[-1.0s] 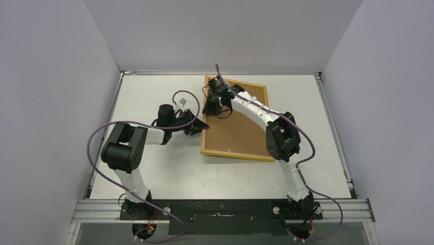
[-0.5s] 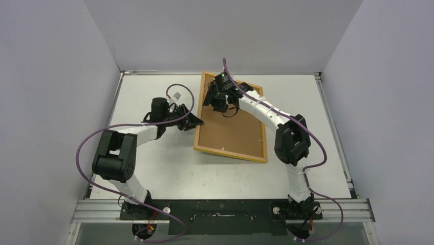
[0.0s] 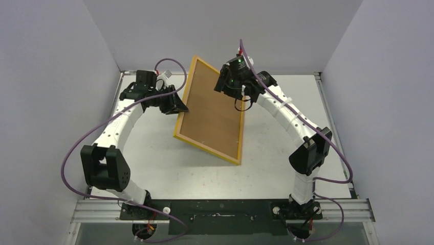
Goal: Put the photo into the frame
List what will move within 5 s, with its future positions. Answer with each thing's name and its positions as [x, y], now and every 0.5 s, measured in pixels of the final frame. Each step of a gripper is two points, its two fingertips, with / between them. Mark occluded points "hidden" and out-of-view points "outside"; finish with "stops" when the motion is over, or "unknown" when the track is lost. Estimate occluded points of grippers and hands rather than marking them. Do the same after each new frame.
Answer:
yellow picture frame with photo: [214, 111] [207, 113] [201, 116] [200, 119] [201, 122] [203, 125] [206, 126] [210, 128] [217, 129] [225, 131] [218, 133]
robot's left gripper: [185, 110]/[188, 109] [172, 100]/[175, 100] [181, 105]/[184, 106] [194, 108]/[197, 109] [197, 109]/[200, 111] [201, 110]/[204, 112] [205, 110]/[208, 112] [203, 105]/[217, 115] [196, 95]/[215, 108] [191, 100]/[208, 105] [180, 113]/[196, 111]
robot's right gripper: [215, 89]/[226, 94] [210, 87]/[222, 92] [197, 77]/[211, 86] [202, 86]/[215, 95] [212, 83]/[223, 93] [217, 82]/[229, 91] [216, 88]/[223, 93] [224, 90]/[228, 94] [236, 97]/[239, 99] [251, 115]/[253, 117] [244, 124]/[246, 126]

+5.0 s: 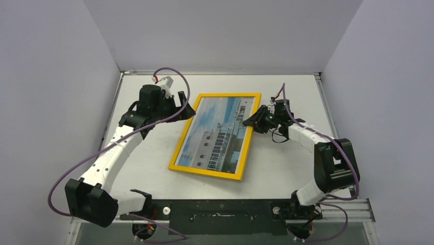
yellow picture frame with photo: [218, 133] [217, 135] [218, 137] [219, 138] [219, 137] [220, 132] [223, 126] [225, 120] stops
robot's left gripper: [179, 114]/[195, 112] [168, 146]/[185, 140] [170, 169]/[186, 162] [181, 172]/[183, 172] [181, 176]/[183, 175] [177, 164]/[178, 164] [178, 140]/[180, 139] [176, 138]/[177, 137] [176, 136]/[178, 135] [171, 123]/[173, 122] [154, 120]/[165, 113]
robot's right gripper: [244, 124]/[246, 126] [244, 128]/[249, 132] [251, 132]/[263, 139] [254, 107]/[265, 113] [250, 101]/[257, 106] [251, 95]/[258, 99] [252, 92]/[264, 96] [259, 90]/[271, 94] [259, 94]/[270, 99] [261, 109]/[273, 114] [279, 93]/[296, 99]

